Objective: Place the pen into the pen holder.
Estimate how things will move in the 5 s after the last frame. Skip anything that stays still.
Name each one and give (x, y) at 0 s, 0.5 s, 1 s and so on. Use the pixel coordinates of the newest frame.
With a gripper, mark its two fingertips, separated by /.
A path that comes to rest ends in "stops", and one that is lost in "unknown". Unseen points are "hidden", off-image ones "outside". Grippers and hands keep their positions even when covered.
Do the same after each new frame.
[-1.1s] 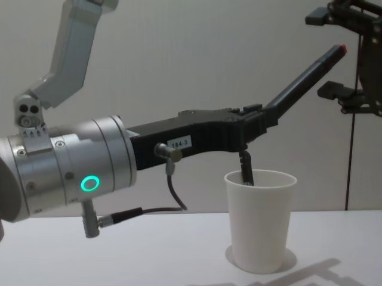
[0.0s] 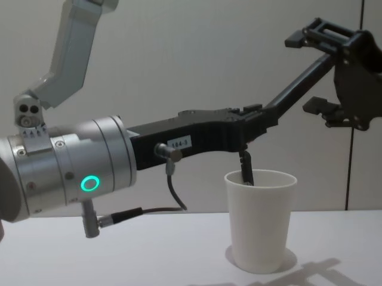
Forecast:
black marker pen with red ends: (297, 95) (297, 95) (297, 95) (297, 95) (298, 95) (300, 96) (304, 95) (310, 92) (316, 85) (309, 82) (291, 100)
left gripper: (272, 116)/(256, 113) (272, 116)/(256, 113) (272, 116)/(256, 113) (273, 117)/(256, 113) (273, 117)/(257, 114) (287, 118)/(246, 112) (294, 118)/(241, 112) (296, 119)/(238, 112) stops
right gripper: (291, 41)/(309, 107) (289, 51)/(307, 106) (288, 60)/(305, 104) (292, 68)/(304, 98) (295, 75)/(303, 91) (295, 76)/(303, 92) (299, 74)/(308, 88) (304, 69)/(316, 82) (309, 62)/(325, 70) (298, 61)/(314, 64) (278, 84)/(293, 92)

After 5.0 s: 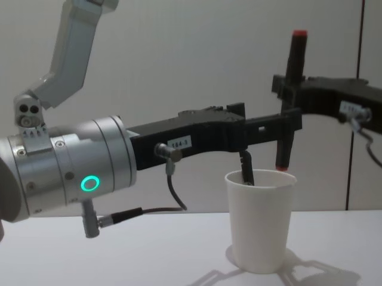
black marker pen with red ends: (291, 100) (283, 125) (275, 161) (260, 199) (251, 210) stops
left gripper: (296, 119)/(238, 112) (296, 119)/(238, 112) (296, 119)/(238, 112) (296, 119)/(238, 112) (296, 119)/(238, 112) (296, 119)/(238, 112) (292, 122)/(233, 115) (268, 133)/(212, 122) (241, 140)/(185, 126) (218, 143)/(161, 126) (194, 145)/(138, 127)
right gripper: (278, 84)/(293, 92) (270, 106)/(287, 111) (262, 123)/(280, 125) (254, 126)/(282, 126) (249, 125)/(294, 117) (262, 114)/(315, 103) (281, 113)/(336, 103) (310, 137)/(365, 129) (326, 152)/(380, 145) (328, 154)/(381, 147) (331, 157)/(381, 149)

